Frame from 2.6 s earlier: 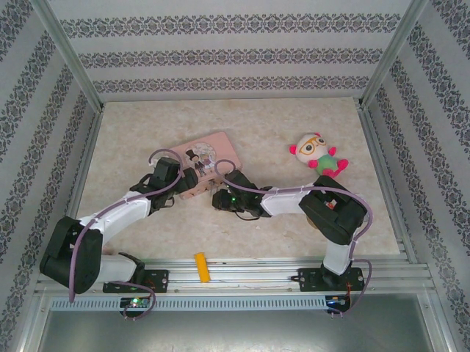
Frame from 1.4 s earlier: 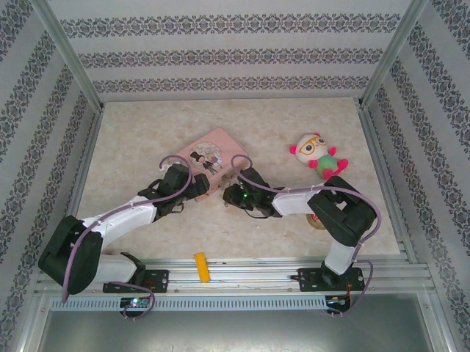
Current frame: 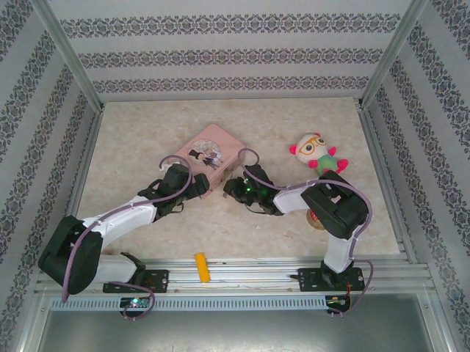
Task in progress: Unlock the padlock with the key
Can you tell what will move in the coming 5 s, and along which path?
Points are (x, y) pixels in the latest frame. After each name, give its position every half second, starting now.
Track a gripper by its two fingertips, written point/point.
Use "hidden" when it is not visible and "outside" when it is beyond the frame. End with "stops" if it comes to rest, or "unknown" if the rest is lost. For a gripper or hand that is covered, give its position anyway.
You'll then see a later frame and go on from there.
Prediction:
brass padlock: (228, 178) (229, 176) (230, 175) (232, 172) (233, 172) (233, 172) (233, 172) (233, 172) (233, 172) (232, 173) (239, 173)
small metal key: (225, 194) (226, 192) (227, 189) (230, 186) (230, 186) (231, 186) (231, 185) (231, 185) (230, 185) (229, 186) (236, 182)
robot's left gripper: (180, 190)/(203, 182) (180, 190)/(203, 182) (180, 191)/(203, 182) (179, 172)/(203, 165) (189, 166)/(214, 162) stops
robot's right gripper: (226, 187)/(229, 190) (227, 184)/(230, 187) (228, 183)/(231, 185) (231, 178)/(234, 181) (231, 178)/(234, 181) (232, 179)/(235, 182) (232, 178)/(234, 181) (232, 177)/(234, 180) (231, 177)/(234, 180) (231, 179)/(234, 181) (237, 174)/(239, 177)

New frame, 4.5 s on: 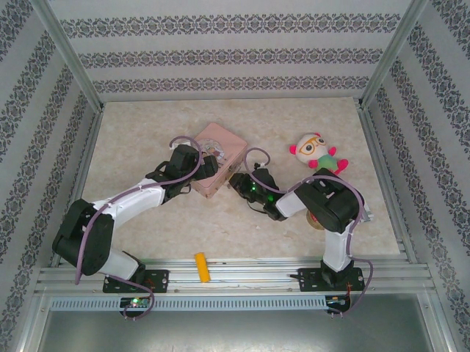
brass padlock: (232, 173) (239, 173) (251, 169) (270, 181) (278, 191) (274, 191) (269, 190) stops
small metal key: (229, 186) (236, 182) (245, 183) (266, 195) (277, 203) (274, 201) (269, 201) stops
robot's left gripper: (188, 169)/(212, 163) (188, 169)/(211, 163) (180, 172)/(203, 164) (174, 174)/(197, 166) (171, 177)/(194, 168) (171, 179)/(194, 170) (171, 180)/(194, 170) (171, 179)/(194, 169) (176, 181)/(197, 171) (182, 183)/(202, 174) (186, 177)/(200, 171)
robot's right gripper: (231, 179)/(234, 181) (237, 174)/(240, 177) (243, 170)/(245, 173) (267, 185)/(271, 186) (275, 198)/(280, 199) (270, 195)/(275, 195) (260, 196)/(273, 196) (256, 174)/(273, 174) (242, 136)/(257, 135) (236, 138)/(247, 138) (240, 147)/(249, 147)

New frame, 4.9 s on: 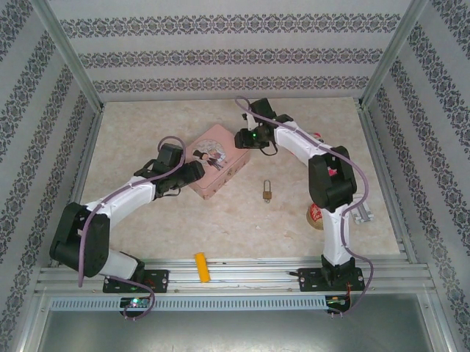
robot's left gripper: (186, 178)/(200, 171) (188, 170)/(200, 166) (184, 165)/(196, 161) (182, 164)/(195, 158) (167, 152)/(189, 142) (122, 162)/(149, 151) (115, 174)/(143, 165) (120, 173)/(147, 167) (127, 172)/(152, 168) (144, 164)/(167, 166) (145, 164)/(168, 166)
robot's right gripper: (238, 145)/(247, 145) (249, 159)/(256, 160) (245, 169)/(252, 171) (240, 171)/(251, 173) (241, 168)/(260, 170) (270, 160)/(298, 162) (304, 164)/(332, 170) (315, 166)/(342, 172) (312, 160)/(339, 164) (311, 164)/(337, 166) (307, 164)/(331, 165)

